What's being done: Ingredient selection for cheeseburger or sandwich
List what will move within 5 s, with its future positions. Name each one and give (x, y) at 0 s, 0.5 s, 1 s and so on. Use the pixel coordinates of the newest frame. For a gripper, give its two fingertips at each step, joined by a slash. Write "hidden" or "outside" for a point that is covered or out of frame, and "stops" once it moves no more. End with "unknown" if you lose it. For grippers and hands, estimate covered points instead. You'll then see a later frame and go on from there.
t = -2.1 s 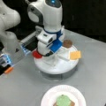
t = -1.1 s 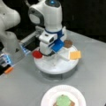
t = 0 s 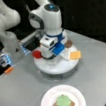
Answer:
red tomato slice: (37, 55) (37, 55) (37, 55) (37, 55) (37, 55) (37, 56) (37, 59) (38, 61) (39, 62) (39, 63) (40, 64)
yellow cheese slice: (75, 55) (75, 55) (75, 55) (75, 55) (75, 55) (75, 53) (74, 51) (74, 49) (73, 48) (72, 47) (71, 46)
brown meat patty: (67, 44) (67, 44) (67, 44) (67, 44) (66, 43) (65, 43) (62, 43) (59, 42) hidden hidden hidden
tan bread slice: (48, 44) (48, 44) (48, 44) (48, 44) (47, 44) (46, 45) (43, 46) (41, 48) (40, 49) (40, 49) (39, 51)
gripper: (52, 58)/(60, 51) (52, 59)/(60, 52) (52, 59)/(59, 52) (53, 59)/(58, 51) (53, 59)/(58, 51) (54, 60)/(57, 51) (55, 59)/(56, 51) (56, 59)/(55, 50) (56, 59)/(54, 50) (57, 59)/(54, 50) (58, 59)/(53, 51)

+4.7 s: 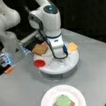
red tomato slice: (39, 63) (41, 65) (43, 66) stops
yellow cheese slice: (72, 47) (71, 46) (68, 45) stops
tan bread slice: (40, 50) (39, 51) (38, 53) stops
gripper: (57, 59)/(54, 50) (58, 59)/(53, 51) (59, 58)/(52, 51) (59, 58)/(52, 51) (59, 58)/(52, 51) (58, 59)/(53, 51) (57, 55)/(52, 48) (57, 53)/(52, 44) (52, 53)/(51, 42) (45, 54)/(49, 42) (41, 54)/(48, 42)

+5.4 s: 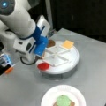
gripper: (39, 55)/(46, 41) (34, 59)/(43, 44) (31, 66)/(38, 52) (32, 69)/(37, 55) (31, 70)/(33, 56) (33, 71)/(35, 58) (34, 72)/(35, 60) (36, 74)/(36, 62) (38, 74)/(39, 63) (40, 74)/(40, 63) (40, 74)/(41, 62)

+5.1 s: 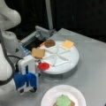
red tomato slice: (44, 66) (44, 66) (44, 66) (44, 66) (44, 66) (44, 66) (44, 66) (42, 65) (41, 63) (42, 63) (45, 66)
gripper: (40, 73)/(41, 62) (41, 73)/(41, 62) (41, 72)/(41, 61) (41, 72)/(41, 61) (41, 70)/(41, 64) (41, 68)/(41, 67) (41, 68)/(41, 67) (38, 67)/(38, 66) (37, 65)/(37, 64) (37, 64)/(38, 64) (41, 67)/(42, 66)

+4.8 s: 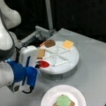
red tomato slice: (43, 64) (48, 69) (55, 75) (62, 83) (65, 90) (66, 95) (66, 99) (65, 100) (64, 101) stops
gripper: (39, 66)/(40, 65) (45, 70)/(45, 69) (52, 75)/(53, 74) (59, 83)/(60, 82) (62, 90)/(63, 89) (64, 95)/(64, 94) (64, 100)/(65, 99) (64, 101)/(65, 100) (64, 101)/(64, 100) (63, 102)/(63, 101) (63, 101)/(63, 100)

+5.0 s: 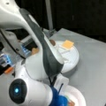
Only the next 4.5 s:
gripper: (63, 101)/(63, 100) (63, 101)/(63, 100) (62, 101)/(63, 100) (62, 101)/(63, 100) (62, 101)/(63, 100) outside/(65, 94) outside/(65, 91) (56, 101)/(63, 84) (53, 90)/(61, 74) (48, 70)/(57, 57)

